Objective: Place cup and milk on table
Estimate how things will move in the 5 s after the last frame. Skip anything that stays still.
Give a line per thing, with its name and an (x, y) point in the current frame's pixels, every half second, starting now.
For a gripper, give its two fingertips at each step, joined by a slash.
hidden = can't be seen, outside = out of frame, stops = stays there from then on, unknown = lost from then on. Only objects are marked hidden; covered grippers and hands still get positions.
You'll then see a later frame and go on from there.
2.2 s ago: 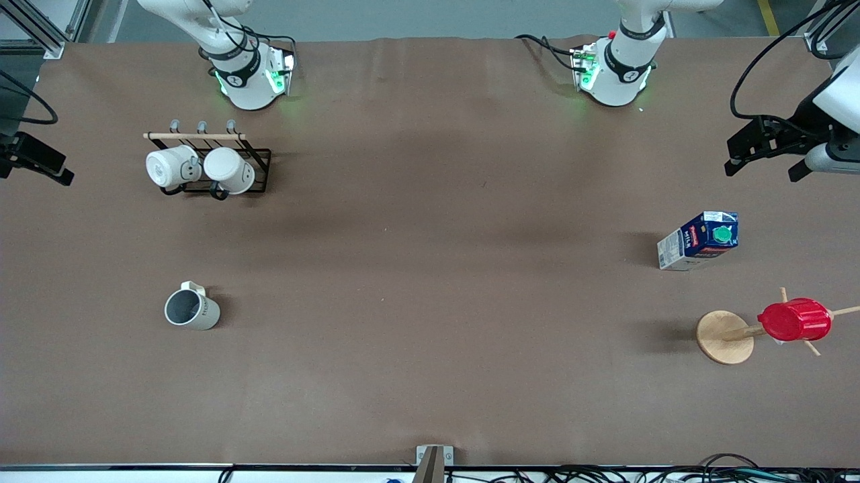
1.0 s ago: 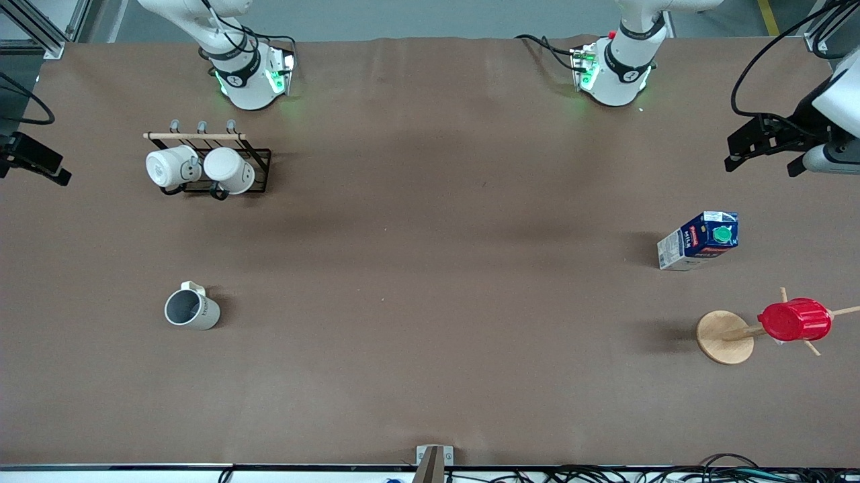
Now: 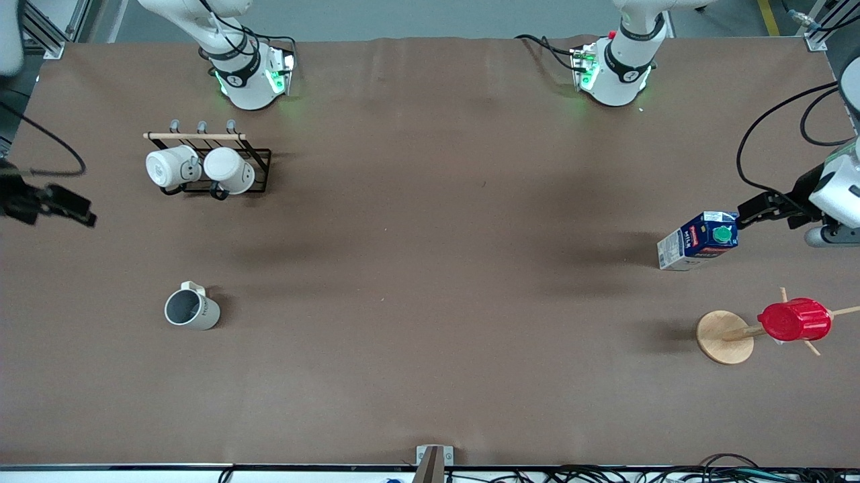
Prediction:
grey mug: (192, 307) (192, 307) (192, 307) (192, 307) (195, 307) (244, 299) (360, 271) (408, 269) (415, 266) stops
robot's left gripper: (740, 225)/(788, 225) (721, 235)/(765, 234) (707, 238)/(748, 237) (700, 238)/(740, 237) (698, 238)/(736, 236) (699, 237)/(737, 235) (696, 237)/(734, 235) (697, 237)/(729, 235) stops
robot's right gripper: (36, 218)/(91, 220) (97, 292)/(142, 290) (147, 310)/(185, 308) (163, 312)/(185, 311) (173, 313)/(175, 312) (229, 302)/(231, 302) (341, 273)/(343, 273) (390, 268)/(392, 269) (401, 264)/(405, 265) (386, 263)/(415, 271) (270, 272)/(312, 290)

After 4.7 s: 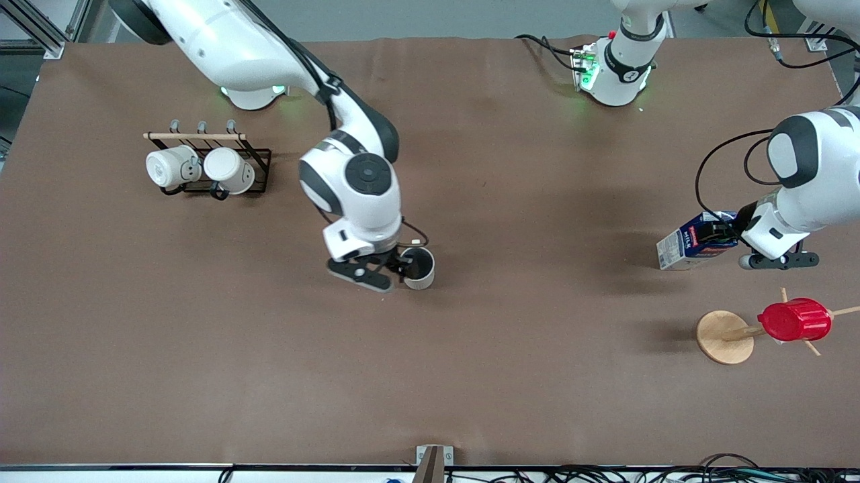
blue and white milk carton: (697, 240) (696, 242) (697, 246) (681, 250) (647, 252) (590, 244) (530, 234) (487, 232) (474, 243) (473, 246) (471, 250)
robot's left gripper: (700, 239)/(730, 238) (697, 240)/(726, 239) (700, 242)/(728, 241) (688, 246)/(717, 247) (650, 245)/(679, 248) (590, 236)/(619, 238) (522, 216)/(551, 218) (475, 221)/(503, 222) (463, 233)/(492, 234) (461, 240)/(489, 241) (458, 242)/(486, 244)
robot's right gripper: (364, 265)/(401, 278) (203, 270)/(249, 286) (18, 204)/(75, 212) (27, 183)/(84, 188) stops

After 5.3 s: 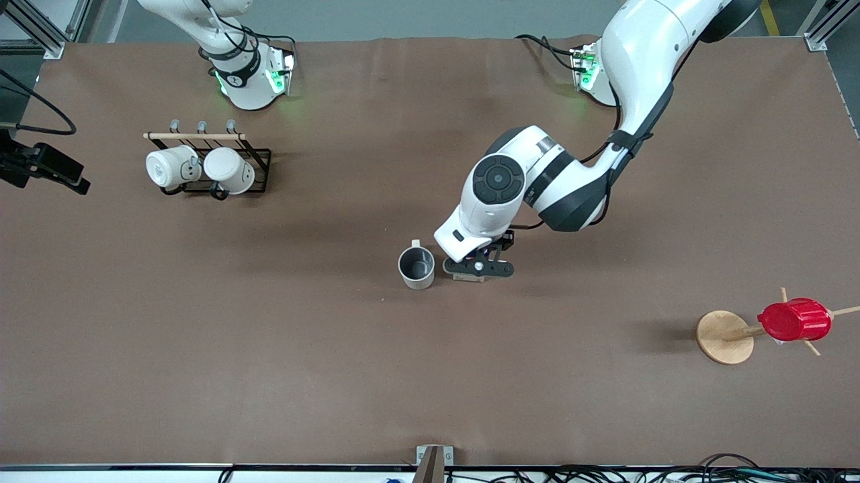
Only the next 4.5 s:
robot's left gripper: (458, 246)/(486, 248) (457, 249)/(487, 251) (453, 249)/(489, 253) (473, 257)/(519, 260) (530, 237)/(581, 236) (583, 219)/(634, 221) (646, 189)/(700, 195) (688, 181)/(745, 188) (688, 176)/(742, 181) (684, 176)/(739, 180)

